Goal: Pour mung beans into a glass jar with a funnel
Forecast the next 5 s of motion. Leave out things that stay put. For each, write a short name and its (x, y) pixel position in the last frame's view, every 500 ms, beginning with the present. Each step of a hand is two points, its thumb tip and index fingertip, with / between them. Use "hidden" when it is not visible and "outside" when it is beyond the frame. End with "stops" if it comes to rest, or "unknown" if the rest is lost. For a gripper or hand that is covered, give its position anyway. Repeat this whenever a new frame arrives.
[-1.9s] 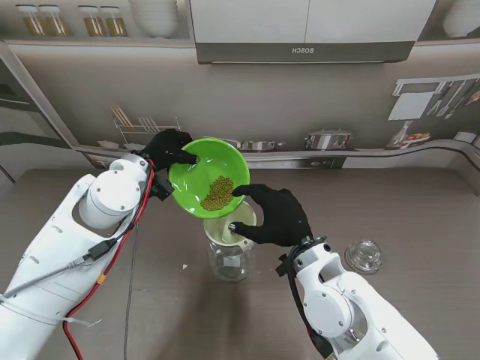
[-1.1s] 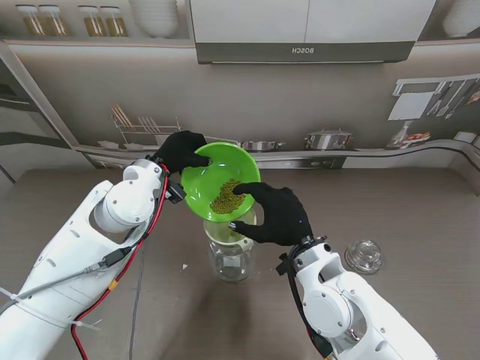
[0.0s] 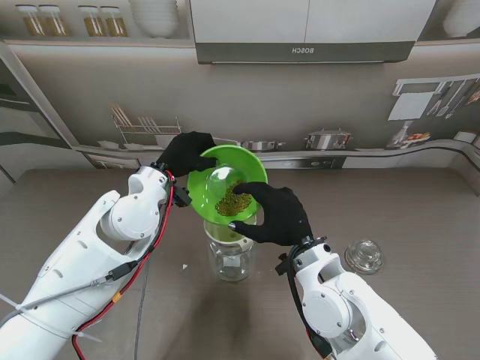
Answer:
green plastic bowl: (227, 185) (227, 186) (229, 187) (229, 187) (230, 187) (230, 187) (228, 182) (223, 178) (208, 168) (180, 171) (157, 187)
mung beans: (233, 200) (231, 207) (232, 208) (231, 211) (231, 225) (231, 254) (232, 262) stops
left robot hand: (217, 163)/(215, 148) (217, 162)/(217, 149) (221, 162)/(221, 150) (223, 162)/(223, 150) (225, 161)/(225, 150) (227, 161)/(227, 150) (223, 156)/(222, 144) (214, 152)/(212, 141) (197, 144)/(193, 133) (165, 150)/(159, 137) (142, 169)/(136, 155)

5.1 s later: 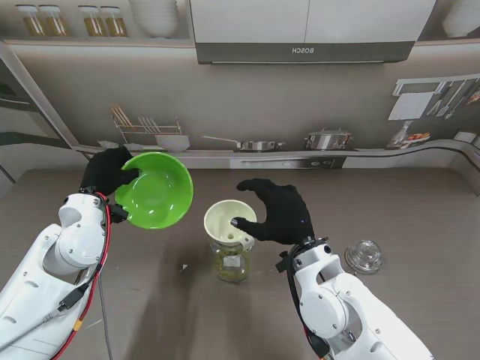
green plastic bowl: (154, 191) (159, 214) (168, 233) (171, 244) (169, 248) (166, 252) (164, 254) stops
left robot hand: (139, 173)/(133, 159) (146, 197)/(140, 183) (156, 216)/(150, 203) (159, 228)/(153, 214) (157, 235)/(152, 220) (154, 242)/(150, 225) (157, 241)/(148, 227) (160, 238)/(149, 227) (160, 226)/(150, 218) (168, 208)/(162, 192) (179, 209)/(175, 183)

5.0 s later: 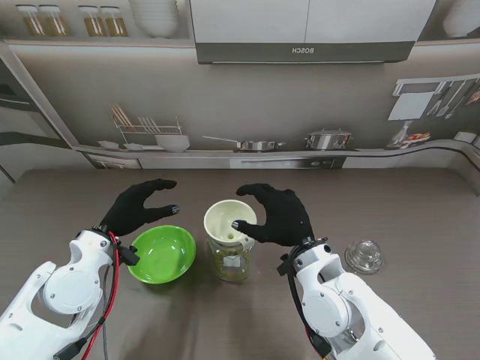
cream plastic funnel: (230, 223) (230, 223) (230, 223) (230, 223) (230, 223) (230, 223) (230, 223) (227, 223) (224, 217) (243, 203) (274, 199)
left robot hand: (179, 209)/(175, 183) (181, 215)/(181, 190) (180, 219)/(182, 193) (177, 219)/(179, 193) (175, 218)/(177, 192) (174, 218)/(175, 191) (172, 217)/(173, 191) stops
right robot hand: (233, 224)/(236, 193) (230, 224)/(235, 195) (227, 214)/(230, 189) (225, 211)/(227, 188) (227, 215)/(227, 193) (229, 220)/(227, 197) (232, 219)/(225, 199) (230, 216)/(221, 197) (227, 208)/(219, 189) (247, 194)/(242, 173) (280, 188)/(275, 169)

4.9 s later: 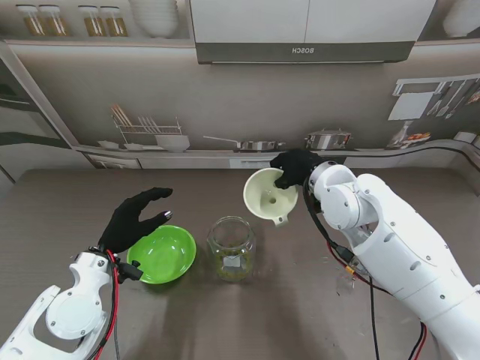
cream plastic funnel: (271, 195) (288, 214) (290, 228) (292, 239) (293, 245) stops
left robot hand: (171, 214)/(173, 191) (172, 215)/(173, 191) (172, 215)/(173, 192) (171, 215)/(173, 193) (170, 216)/(171, 193) (169, 216)/(171, 193) (169, 216)/(171, 193) (170, 216)/(172, 194) (170, 217)/(172, 195) (174, 219)/(176, 197) (177, 221)/(179, 198)
right robot hand: (276, 184)/(271, 165) (293, 204)/(287, 187) (295, 218)/(288, 201) (294, 228)/(287, 212) (292, 234)/(287, 218) (291, 238)/(289, 223) (290, 239)/(290, 221) (297, 234)/(299, 214) (306, 228)/(310, 207) (338, 246)/(340, 223) (352, 261)/(353, 234)

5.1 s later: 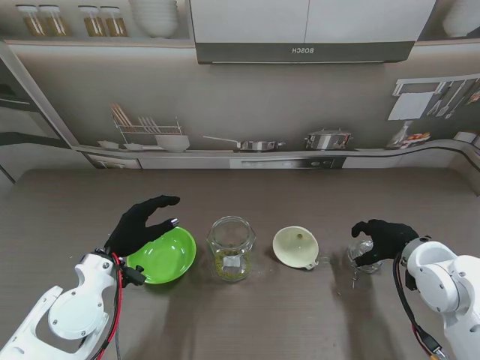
clear glass lid: (365, 256) (362, 255) (362, 256) (362, 255) (361, 256) (361, 260) (363, 263) (362, 263) (360, 264) (360, 264) (361, 268)
right robot hand: (354, 263)/(354, 236) (359, 271)/(359, 242) (359, 272)/(358, 243) (359, 272)/(356, 241) (359, 274)/(355, 244) (364, 272)/(355, 247) (363, 271)/(356, 247) (363, 272)/(354, 247) (359, 272)/(354, 247) (359, 273)/(354, 247) (359, 276)/(356, 251)

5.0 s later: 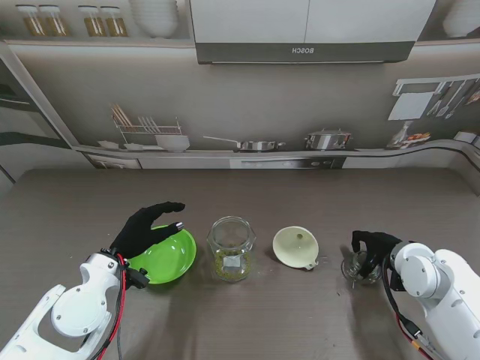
clear glass lid: (361, 268) (361, 268) (361, 268) (360, 267) (359, 265) (360, 251) (345, 226) (306, 218) (262, 216) (233, 227) (232, 229)
left robot hand: (182, 225)/(185, 205) (181, 224)/(184, 205) (180, 224)/(182, 205) (179, 224)/(181, 205) (178, 224)/(180, 205) (178, 223)/(179, 205) (175, 223)/(177, 204) (172, 222)/(174, 203) (169, 222)/(171, 202) stops
right robot hand: (359, 276)/(356, 251) (358, 275)/(357, 250) (357, 274)/(359, 250) (356, 273)/(360, 249) (354, 270)/(358, 247) (353, 257)/(358, 234) (339, 232)/(344, 208) (304, 221)/(308, 201) (265, 213)/(266, 199) (244, 217)/(241, 205) (245, 217)/(241, 208)

